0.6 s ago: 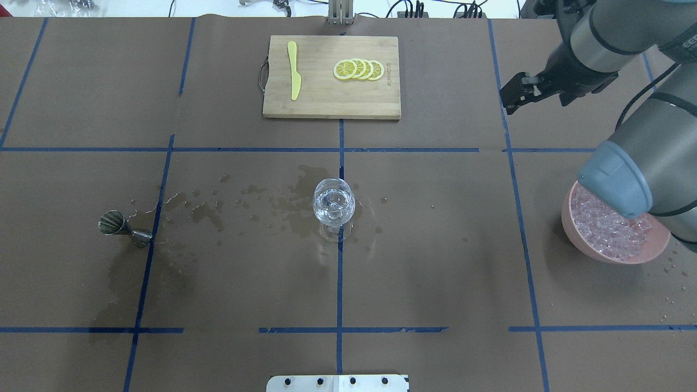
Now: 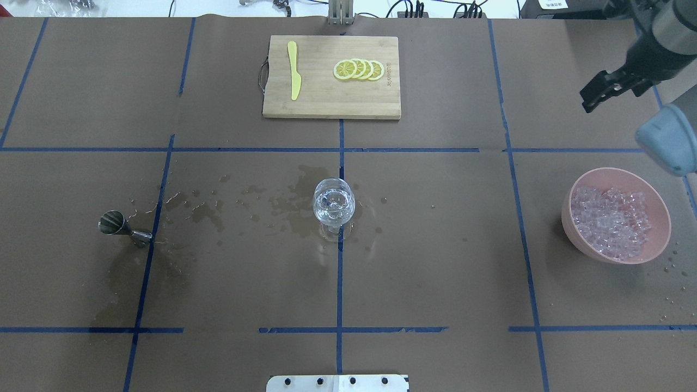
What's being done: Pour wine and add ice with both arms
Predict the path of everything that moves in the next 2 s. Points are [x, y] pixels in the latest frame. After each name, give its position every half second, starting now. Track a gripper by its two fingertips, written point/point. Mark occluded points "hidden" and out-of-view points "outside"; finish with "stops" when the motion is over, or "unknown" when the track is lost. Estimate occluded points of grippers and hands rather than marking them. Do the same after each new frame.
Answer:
robot's right gripper: [619, 113]/[663, 96] [693, 139]/outside outside outside outside

